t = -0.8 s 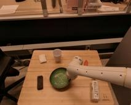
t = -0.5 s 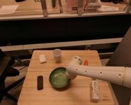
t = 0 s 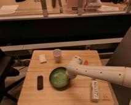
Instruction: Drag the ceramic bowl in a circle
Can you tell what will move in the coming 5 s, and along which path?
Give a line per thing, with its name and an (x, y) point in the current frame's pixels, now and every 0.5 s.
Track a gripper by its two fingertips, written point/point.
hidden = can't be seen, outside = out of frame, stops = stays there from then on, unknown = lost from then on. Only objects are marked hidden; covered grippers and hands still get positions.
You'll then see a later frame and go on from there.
green ceramic bowl: (59, 77) (59, 77) (58, 77) (58, 77) (57, 77) (57, 77) (56, 77) (56, 77) (55, 77) (55, 77) (57, 76)
robot's right gripper: (70, 79)/(68, 79) (73, 75)/(71, 75) (79, 79)/(78, 78) (76, 80)/(75, 80) (73, 81)/(72, 81) (67, 81)/(66, 81) (66, 80)/(65, 79) (66, 80)/(64, 79) (65, 80)/(64, 80) (65, 80)/(63, 80) (66, 79)/(64, 78)

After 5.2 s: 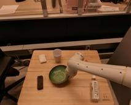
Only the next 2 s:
green ceramic bowl: (59, 75) (64, 78) (65, 80) (61, 78) (60, 77)
robot's right gripper: (69, 78)/(67, 77) (75, 82)/(74, 82) (75, 87)/(73, 86) (72, 82)/(71, 81) (68, 81)/(66, 80)

